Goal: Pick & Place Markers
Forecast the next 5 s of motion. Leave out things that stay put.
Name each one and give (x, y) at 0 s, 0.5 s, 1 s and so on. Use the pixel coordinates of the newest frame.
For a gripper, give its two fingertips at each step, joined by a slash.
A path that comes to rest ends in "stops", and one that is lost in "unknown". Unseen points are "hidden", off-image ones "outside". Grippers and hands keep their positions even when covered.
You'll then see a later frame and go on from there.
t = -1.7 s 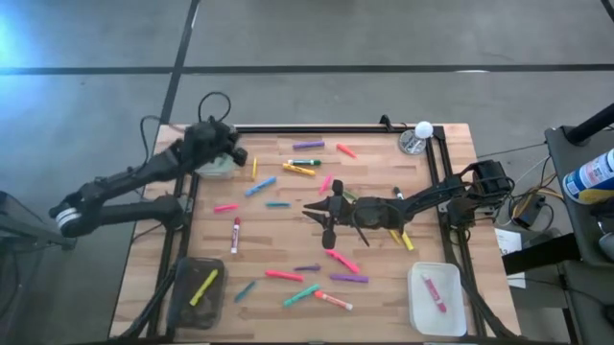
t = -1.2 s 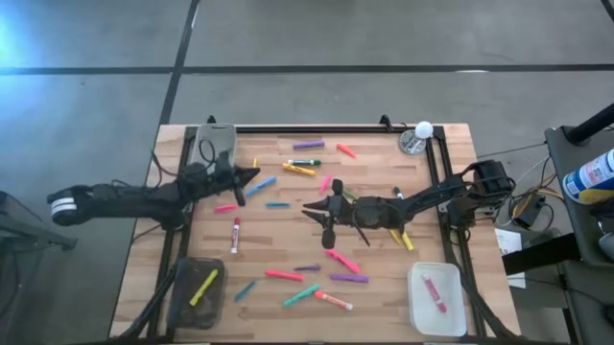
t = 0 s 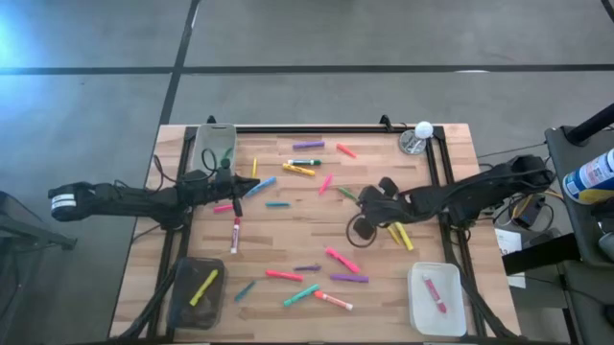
green marker: (347, 194) (347, 194) (347, 194) (347, 194) (336, 196) (324, 198) (309, 203) (300, 202) (298, 206) (297, 205) (295, 203)
robot's left gripper: (260, 182)/(260, 182) (260, 182)/(260, 182) (260, 182)/(260, 182) (260, 183)/(260, 183) (260, 183)/(260, 183) (260, 182)/(260, 182) (268, 192)/(268, 196) (282, 200)/(282, 210) (299, 200)/(299, 210) (300, 202)/(301, 205) (293, 186)/(294, 189)
robot's right gripper: (357, 204)/(357, 204) (357, 196)/(357, 196) (357, 197)/(359, 194) (354, 201)/(357, 197) (353, 201)/(354, 200) (328, 203)/(329, 202) (313, 209)/(313, 208) (304, 207)/(304, 205) (303, 213)/(303, 211) (303, 213)/(303, 210) (304, 218)/(305, 209)

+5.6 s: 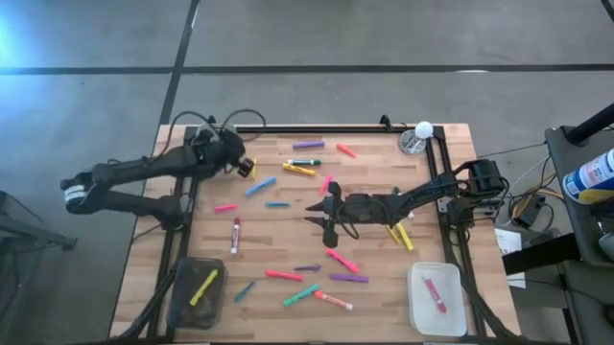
robot's left gripper: (234, 145)/(236, 146) (214, 147)/(217, 148) (211, 147)/(216, 150) (213, 142)/(216, 144) (250, 163)/(250, 163) (259, 188)/(259, 188) stops
robot's right gripper: (305, 217)/(305, 210) (305, 216)/(305, 211) (305, 216)/(305, 212) (305, 216)/(305, 212) (305, 215)/(305, 212) (306, 208)/(307, 202) (322, 203)/(325, 191) (346, 201)/(350, 191) (350, 243)/(353, 233) (352, 278)/(354, 265) (364, 283)/(365, 271)

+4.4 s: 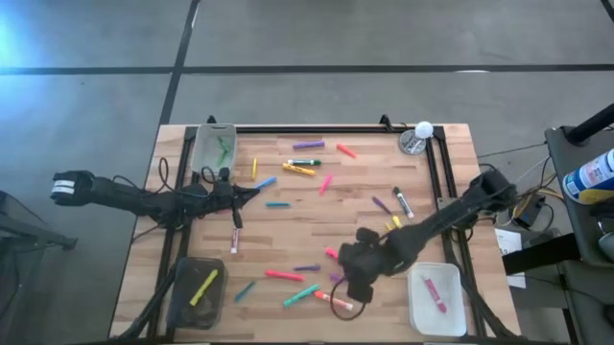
purple marker: (349, 278) (349, 278) (349, 278) (349, 278) (348, 278) (347, 278) (340, 278) (309, 270) (283, 247) (285, 238) (284, 234)
robot's left gripper: (260, 191)/(260, 191) (260, 191)/(260, 191) (260, 191)/(260, 191) (260, 191)/(260, 191) (264, 200)/(264, 200) (269, 204)/(271, 210) (277, 225)/(277, 232) (276, 226)/(274, 235) (280, 228)/(277, 237) (281, 231)/(278, 240) (286, 228)/(283, 238)
robot's right gripper: (348, 276)/(350, 263) (363, 284)/(365, 271) (363, 287)/(364, 278) (364, 284)/(365, 280) (363, 285)/(363, 280) (362, 285)/(363, 281) (358, 287)/(359, 283) (320, 272)/(320, 268) (289, 252)/(289, 248) (289, 241)/(289, 237) (288, 242)/(289, 237)

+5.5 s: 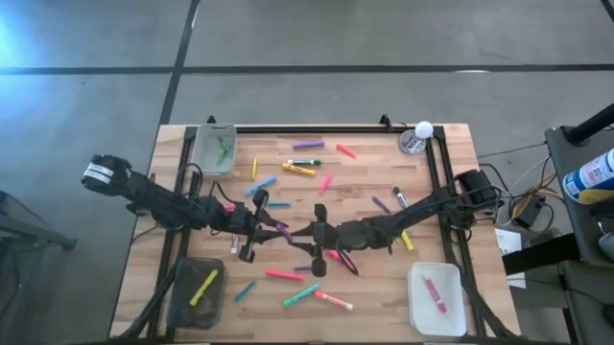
purple marker: (285, 234) (275, 217) hidden hidden hidden hidden hidden hidden (201, 283) stops
robot's left gripper: (288, 226)/(287, 230) (284, 208)/(284, 212) (239, 221)/(240, 224) (223, 233)/(224, 236) (207, 273)/(208, 276) (202, 278)/(204, 282) (199, 277)/(204, 285) (211, 272)/(213, 279) (276, 262)/(276, 263) (282, 246)/(282, 246) (278, 227)/(278, 227)
robot's right gripper: (289, 244)/(289, 237) (291, 244)/(292, 232) (292, 242)/(293, 232) (292, 240)/(293, 233) (292, 239)/(293, 234) (293, 239)/(293, 235) (293, 238)/(293, 234) (293, 237)/(293, 233) (294, 238)/(294, 234) (300, 236)/(300, 232) (342, 231)/(344, 227)

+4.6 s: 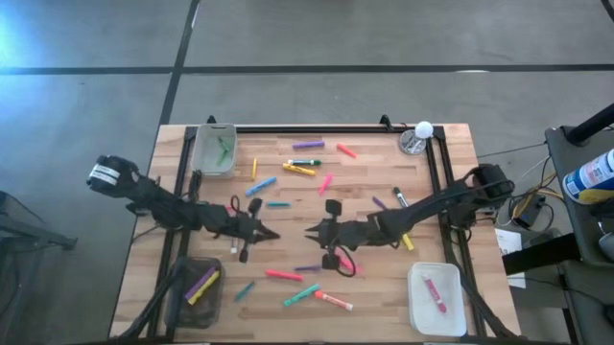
robot's left gripper: (280, 237)/(280, 237) (278, 227)/(278, 227) (277, 228)/(277, 228) (277, 228)/(277, 228) (277, 228)/(277, 228) (277, 228)/(277, 228) (274, 222)/(274, 222) (266, 217)/(266, 217) stops
robot's right gripper: (306, 235)/(306, 232) (352, 231)/(355, 225) (393, 230)/(401, 222) (395, 227)/(403, 221) (400, 210)/(409, 205) (400, 210)/(406, 206) (411, 218)/(414, 216) (420, 248)/(423, 246) (455, 291)/(459, 290) (438, 302)/(441, 300) (435, 302)/(441, 295)

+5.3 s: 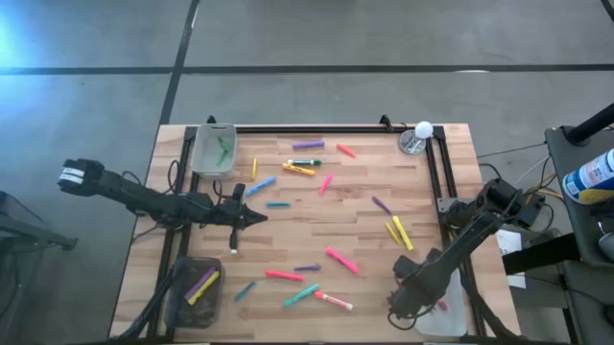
robot's right gripper: (423, 287)/(428, 280) (415, 276)/(416, 274) (412, 271)/(413, 269) (378, 216)/(379, 215) (349, 185)/(350, 183) (343, 158)/(348, 155) (341, 157)/(348, 153) (343, 154)/(348, 152) (338, 147)/(347, 145) (340, 150)/(350, 148) (345, 153)/(349, 152)

